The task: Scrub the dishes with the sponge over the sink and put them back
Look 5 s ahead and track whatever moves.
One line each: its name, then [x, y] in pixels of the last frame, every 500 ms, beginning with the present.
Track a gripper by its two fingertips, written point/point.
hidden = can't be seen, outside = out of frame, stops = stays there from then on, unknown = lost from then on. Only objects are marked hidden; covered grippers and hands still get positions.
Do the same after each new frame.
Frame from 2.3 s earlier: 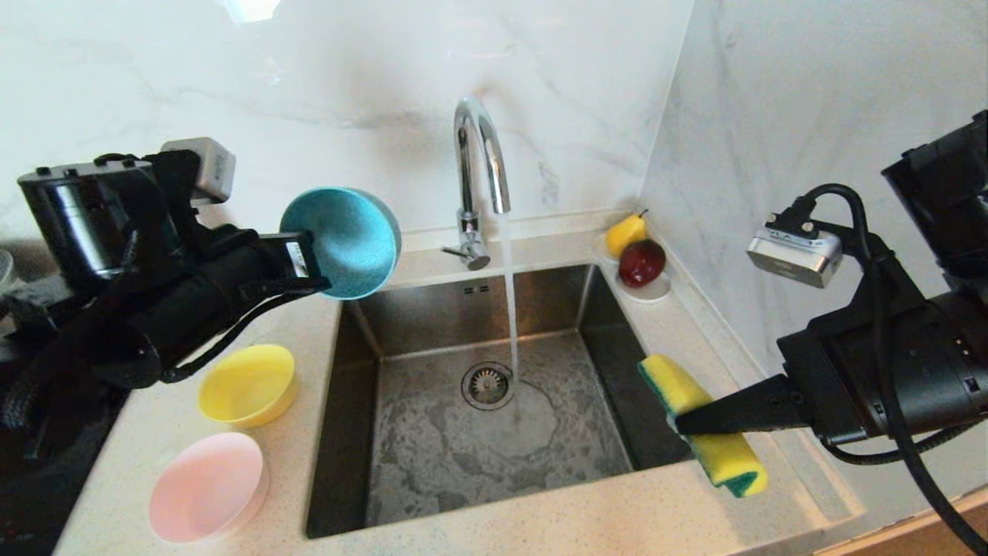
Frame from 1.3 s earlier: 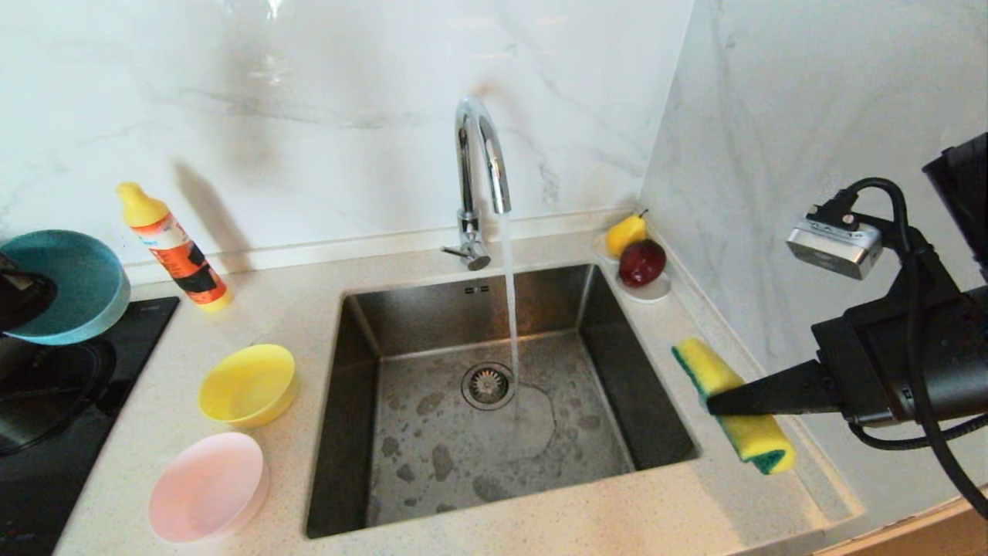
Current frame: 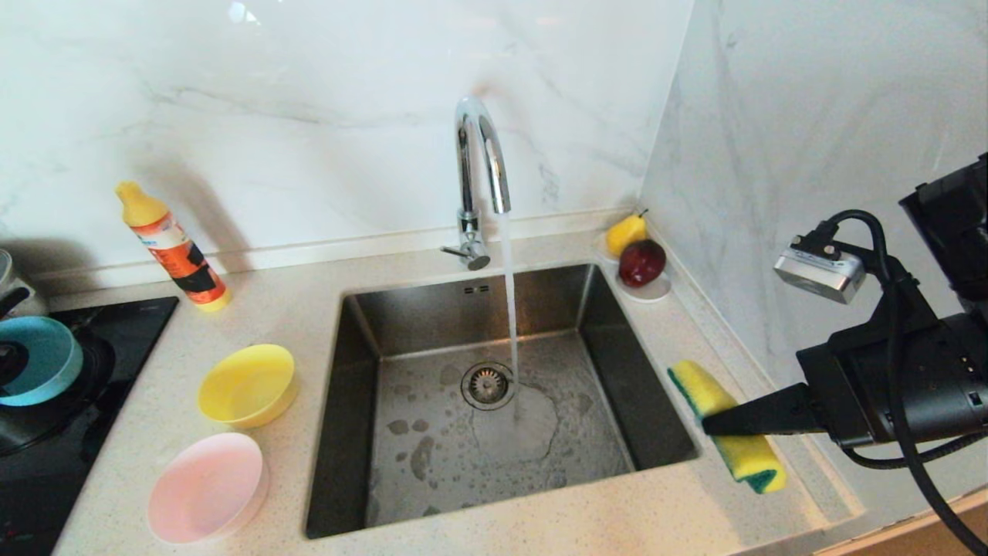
blue bowl: [29, 361] [24, 379] [39, 385] stops
yellow and green sponge: [726, 426] [726, 428] [726, 429] [729, 433] [731, 433] [733, 434] [736, 435] [737, 434] [742, 435] [750, 436] [753, 438]
robot's left gripper: outside outside [15, 430]/[17, 428] [12, 432]/[26, 413] outside/[13, 367] outside [40, 356]/[41, 355] [121, 415]/[175, 389] [147, 452]/[218, 417] [152, 449]/[228, 407] [158, 437]/[232, 393]
robot's right gripper: [704, 436]/[705, 436] [704, 437]/[705, 437] [704, 439]/[705, 439] [707, 442]/[708, 442] [708, 444]/[709, 444] [711, 444]/[712, 444] [714, 444]/[715, 444] [715, 444]/[716, 444] [718, 444]/[719, 444] [727, 446]/[728, 446] [729, 448]/[730, 448]

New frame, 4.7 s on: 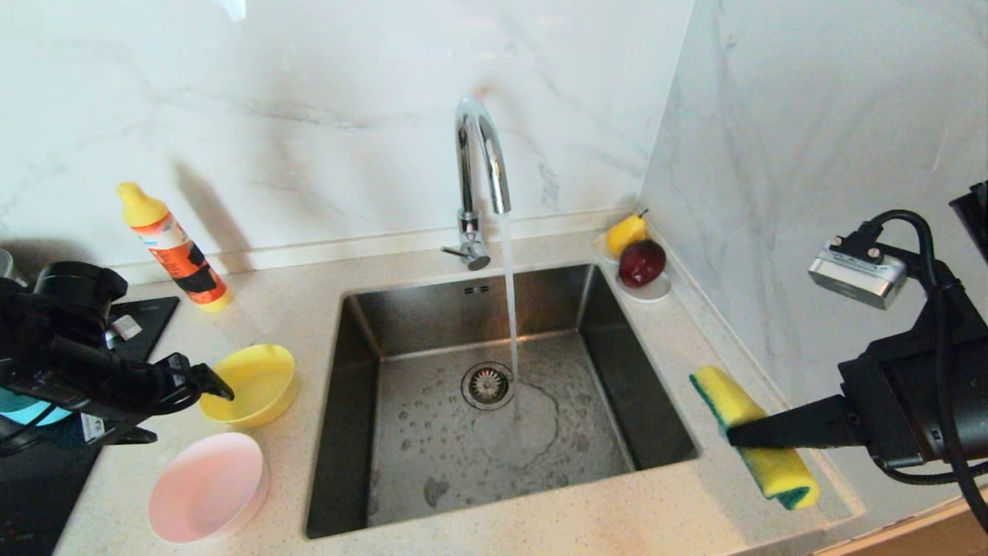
yellow bowl: [249, 386] [249, 386] [249, 386] [224, 370] [199, 354] [197, 340] [289, 333] [380, 326] [426, 329] [460, 335] [494, 341]
yellow and green sponge: [753, 437] [754, 438] [755, 437] [759, 439] [764, 440] [768, 442] [773, 443] [779, 445] [784, 443] [790, 440] [796, 437]
robot's left gripper: [153, 438]/[229, 394] [164, 441]/[237, 396] [172, 440]/[233, 402] [198, 416]/[200, 414] [157, 398]/[158, 398] [155, 354]/[156, 354] [243, 315]/[243, 315] [341, 334]/[341, 334] [411, 342]/[412, 342] [450, 348]/[451, 348] [463, 354]/[464, 354]
robot's right gripper: [729, 446]/[730, 446] [728, 445]/[729, 445] [730, 446]/[731, 446] [736, 447]/[737, 447] [740, 449]/[741, 449] [741, 449]/[742, 449] [744, 449]/[745, 449] [750, 454]/[750, 454] [755, 452]/[755, 452] [763, 449]/[763, 449] [765, 446]/[766, 446]

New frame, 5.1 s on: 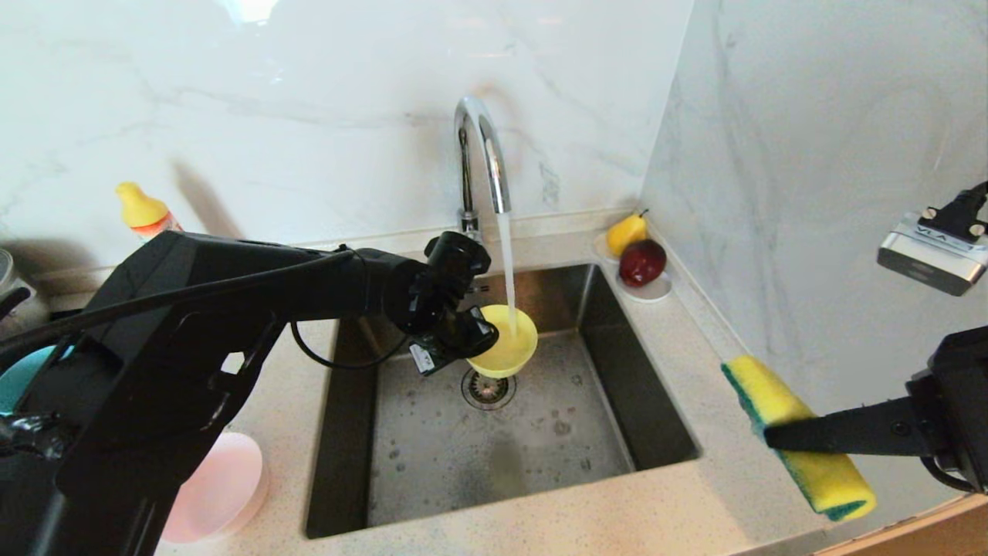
yellow bowl: [499, 341] [474, 327] [450, 313] [415, 262] [377, 165] [349, 82] [344, 74] [385, 257] [437, 327] [492, 364] [502, 355]
yellow and green sponge: [797, 437] [790, 444] [782, 450] [777, 459] [773, 461] [772, 463] [777, 462] [777, 489] [734, 501] [681, 508] [588, 451]
robot's left gripper: [464, 354]/[465, 354] [466, 357]/[466, 357] [423, 335]/[424, 335] [363, 273]/[364, 273] [330, 176]/[331, 176] [298, 71]/[300, 71] [289, 70]/[290, 70] [346, 252]/[347, 252] [389, 337]/[390, 337] [443, 345]/[445, 345] [451, 336]/[452, 337]
robot's right gripper: [766, 446]/[767, 446] [768, 449]/[769, 449] [759, 458]/[760, 458] [751, 471]/[752, 471] [746, 468]/[746, 468] [743, 470]/[744, 470] [749, 470]/[750, 470] [752, 499]/[752, 498] [728, 540]/[728, 539] [659, 531]/[659, 530] [560, 468]/[562, 467]

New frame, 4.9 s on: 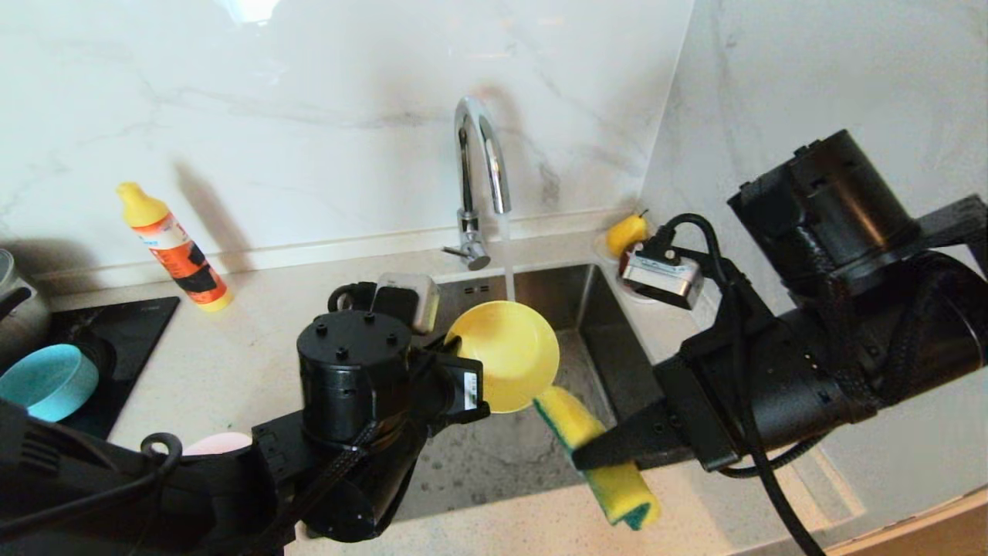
yellow bowl: [502, 357] [502, 345] [500, 335] [499, 344] [497, 354] [499, 359] [495, 354] [492, 345] [492, 338] stops
yellow and green sponge: [596, 456] [541, 422] [534, 405] [521, 377] [508, 349] [519, 347] [538, 358] [534, 377] [510, 393] [508, 398] [539, 369]
robot's left gripper: [451, 340]/[452, 340] [452, 327]/[453, 327] [448, 320]/[449, 320] [441, 332]/[442, 332] [444, 336]/[445, 336] [448, 342]/[449, 342] [444, 337]/[445, 338] [440, 323]/[441, 324] stops
robot's right gripper: [571, 476]/[573, 475] [517, 436]/[519, 437] [513, 419]/[515, 419] [504, 380]/[506, 380] [489, 363]/[491, 363] [500, 353]/[502, 353] [523, 369]/[524, 369] [519, 392]/[521, 392] [491, 408]/[493, 408] [487, 413]/[488, 414] [520, 384]/[521, 385]

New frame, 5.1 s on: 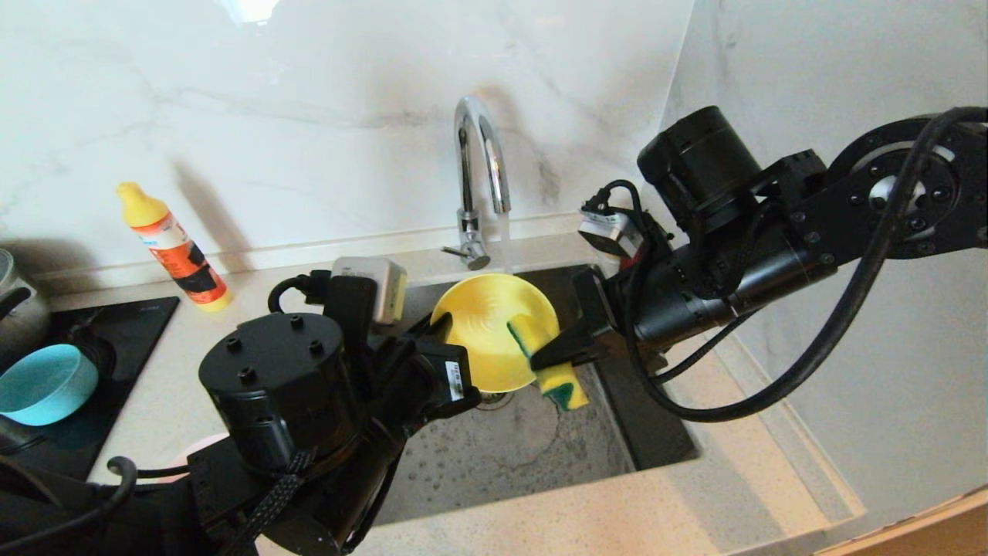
yellow bowl: [494, 334] [490, 338] [485, 335] [485, 331] [487, 333] [488, 338] [489, 344] [487, 340] [483, 330] [464, 359] [476, 375]
yellow and green sponge: [548, 361] [525, 356] [511, 370] [522, 377] [530, 365] [529, 348] [522, 344] [547, 350] [567, 377] [604, 348] [651, 347]
robot's left gripper: [441, 317]/[442, 317] [439, 323]/[440, 323] [434, 319]/[436, 319] [434, 315]/[435, 315] [433, 317]/[434, 317] [435, 321]/[436, 321] [437, 328]/[439, 328] [435, 322]/[436, 322] [430, 315]/[431, 315] [417, 347]/[417, 347] [431, 375]/[431, 375]
robot's right gripper: [526, 374]/[528, 375] [517, 357]/[518, 357] [485, 384]/[486, 384] [499, 396]/[501, 396] [519, 373]/[520, 374] [518, 360]/[520, 360] [493, 358]/[495, 358] [525, 363]/[526, 364] [544, 391]/[546, 391] [577, 363]/[578, 363] [627, 360]/[628, 360]

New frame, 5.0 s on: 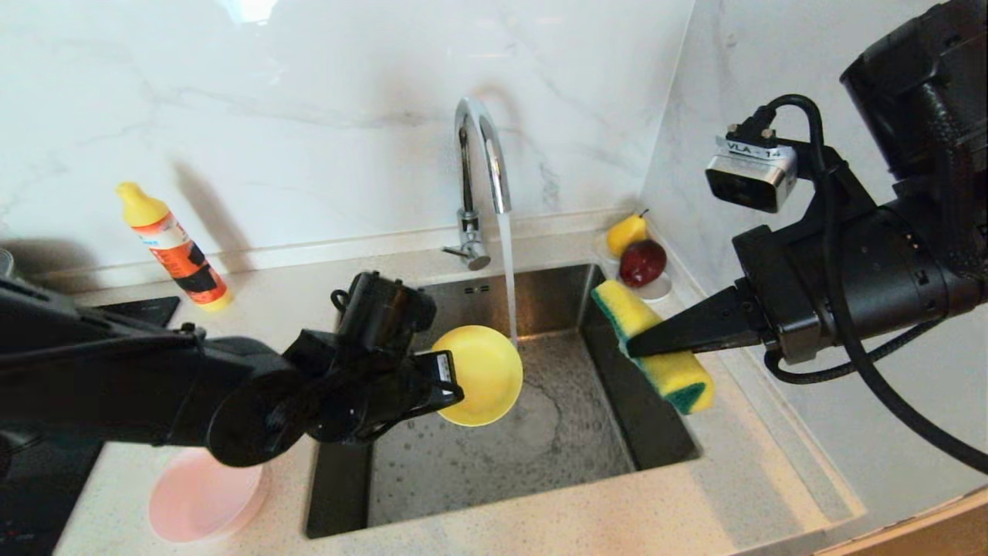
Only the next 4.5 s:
yellow bowl: [476, 375] [480, 365] [492, 352] [503, 348] [500, 354] [497, 361] [489, 366] [444, 340] [398, 273] [366, 181]
yellow and green sponge: [651, 347] [660, 361] [667, 369] [667, 376] [666, 378] [665, 378] [668, 378] [670, 384] [667, 387] [662, 385]
robot's left gripper: [431, 375]/[431, 375] [437, 378]/[437, 378] [454, 365]/[455, 365] [467, 360]/[468, 360] [457, 376]/[458, 376] [461, 374]/[461, 373] [457, 379]/[458, 379] [400, 354]/[400, 353] [353, 292]/[354, 291] [318, 172]/[319, 172]
robot's right gripper: [627, 360]/[628, 360] [635, 373]/[636, 374] [640, 381]/[641, 382] [643, 389]/[644, 389] stops

